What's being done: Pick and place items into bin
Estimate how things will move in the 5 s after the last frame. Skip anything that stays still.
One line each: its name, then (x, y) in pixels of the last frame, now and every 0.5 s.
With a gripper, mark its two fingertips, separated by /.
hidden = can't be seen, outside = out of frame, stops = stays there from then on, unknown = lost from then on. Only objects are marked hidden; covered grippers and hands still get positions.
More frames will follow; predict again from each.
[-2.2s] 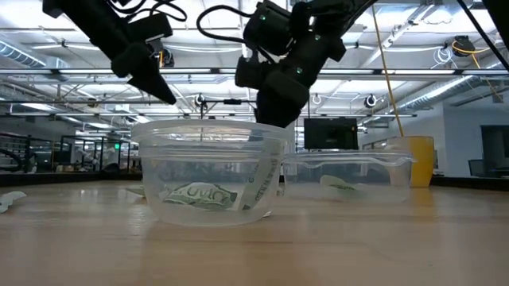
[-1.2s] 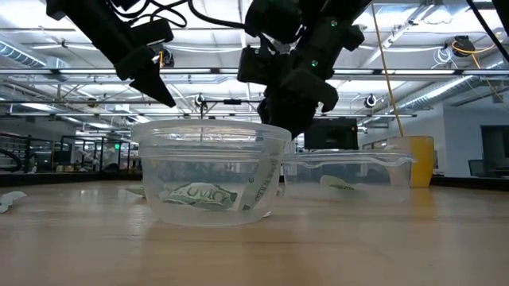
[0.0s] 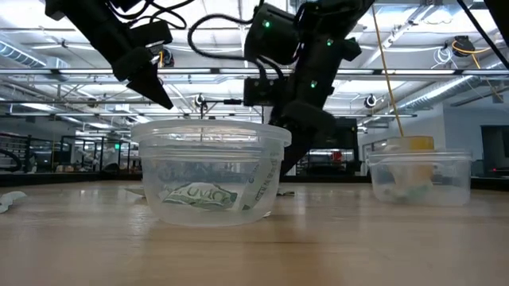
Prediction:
printed paper scrap: (280, 192) (278, 192) (280, 178) (376, 141) (411, 173) (414, 189) stops
robot's left gripper: (172, 106)/(173, 108) (171, 107)/(172, 108) (171, 107)/(172, 108) (171, 107)/(173, 108) (172, 106)/(174, 107) (169, 112)/(172, 110) (133, 177)/(132, 182) (146, 178)/(143, 185) (148, 177)/(145, 183) (148, 178)/(147, 181) (151, 183)/(150, 187)
robot's right gripper: (271, 184)/(269, 181) (272, 196)/(271, 195) (272, 180)/(272, 180) (380, 119)/(380, 119) (420, 160)/(418, 161) (371, 126)/(364, 130) (303, 72)/(301, 73) (303, 79)/(302, 79) stops

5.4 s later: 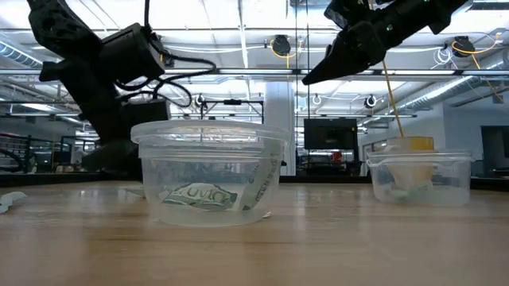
printed paper scrap: hidden hidden (181, 36) (187, 88) (205, 179) (210, 198) stops
robot's left gripper: (156, 184)/(156, 184) (222, 89)/(222, 89) outside (148, 76)/(148, 76) (167, 77)/(165, 75) (188, 94)/(181, 83) (136, 86)/(129, 71) (132, 53)/(126, 41) stops
robot's right gripper: (304, 80)/(303, 81) (309, 94)/(307, 93) (309, 94)/(308, 94) (305, 89)/(305, 89) (304, 86)/(303, 87) (304, 88)/(303, 87) (274, 77)/(265, 83) (188, 136)/(186, 140) (173, 180)/(173, 180) (165, 173)/(165, 175) (169, 192)/(170, 190)

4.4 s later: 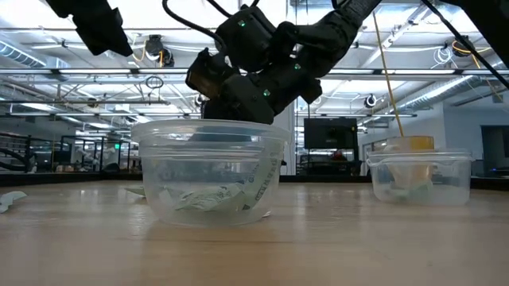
printed paper scrap: (143, 191) (150, 191) (156, 191) (222, 157) (287, 123) (342, 118) (378, 153) (415, 189) (420, 191) stops
robot's left gripper: (131, 55)/(126, 43) (132, 54)/(127, 42) (132, 54)/(127, 42) (132, 54)/(127, 42) (133, 54)/(127, 42) (139, 55)/(133, 46) (149, 53)/(146, 44) (152, 57)/(149, 49) (140, 80)/(135, 74) (95, 140)/(80, 137) (47, 159)/(25, 155)
robot's right gripper: (167, 171)/(167, 173) (167, 190)/(168, 189) (175, 198)/(175, 195) (178, 195)/(179, 195) (240, 121)/(240, 121) (386, 121)/(386, 121) (424, 138)/(421, 139) (410, 155)/(399, 157) (336, 62)/(327, 68) (319, 56)/(314, 61) (320, 60)/(315, 65)

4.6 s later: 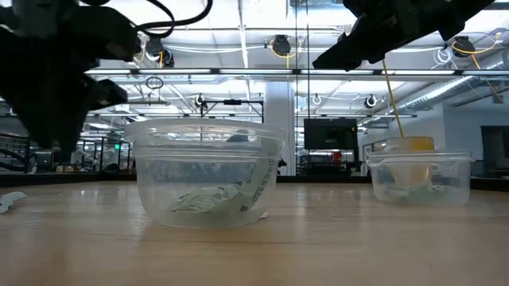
printed paper scrap: (7, 201) (7, 204) (18, 203) (43, 200) (67, 197) (109, 152) (164, 84) (186, 144) (202, 189) stops
robot's left gripper: (70, 152)/(50, 148) (24, 176)/outside (10, 206)/outside (41, 203)/(14, 205) (64, 200)/(62, 200) (120, 159)/(116, 159) (174, 90)/(171, 90) (205, 123)/(195, 119) (213, 109)/(203, 104) (32, 74)/(26, 69) outside
robot's right gripper: (319, 57)/(314, 62) (320, 60)/(315, 65) (321, 61)/(315, 65) (321, 61)/(315, 65) (322, 68)/(317, 72) (319, 61)/(314, 65) (319, 61)/(314, 65) (319, 61)/(314, 66) (319, 62)/(314, 66) stops

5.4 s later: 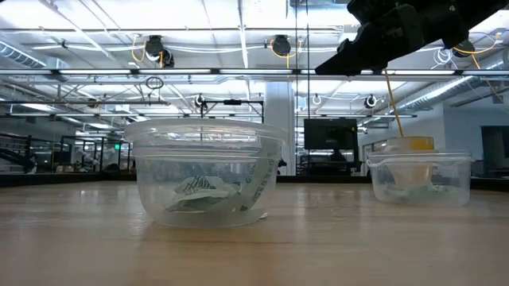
printed paper scrap: hidden hidden hidden hidden hidden hidden (153, 66) (234, 32) (252, 57) (255, 67) (254, 70)
robot's left gripper: outside outside outside outside outside outside (180, 35)/(180, 35) (247, 27)/(247, 27) (268, 45)/(269, 45) (268, 53)/(269, 52) (267, 56)/(268, 55)
robot's right gripper: (321, 66)/(316, 69) (321, 66)/(316, 69) (321, 66)/(316, 69) (320, 62)/(314, 66) (320, 62)/(314, 66) (318, 67)/(312, 69) (299, 58)/(291, 61) (269, 51)/(266, 56) (267, 49)/(265, 55) (265, 60)/(266, 66) (266, 64)/(266, 66)

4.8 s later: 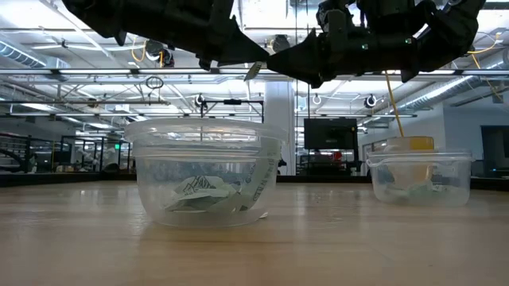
printed paper scrap: (254, 70) (254, 71) (256, 73) (288, 85) (331, 100) (391, 117) (421, 153) (422, 177) stops
robot's left gripper: (267, 56)/(268, 55) (267, 57)/(268, 56) (267, 59)/(267, 58) (264, 61)/(269, 58) (258, 67)/(264, 65) (256, 71)/(262, 70) (256, 73)/(262, 72) (255, 74)/(261, 73) (245, 60)/(252, 59) (150, 45)/(152, 41) (127, 59)/(124, 52)
robot's right gripper: (265, 61)/(266, 65) (266, 65)/(266, 65) (266, 66)/(266, 66) (269, 91)/(269, 91) (341, 84)/(341, 84) (416, 113)/(416, 113) (428, 146)/(428, 146) (426, 145)/(422, 147) (402, 85)/(391, 93) (431, 26)/(421, 32) (419, 37)/(410, 44)

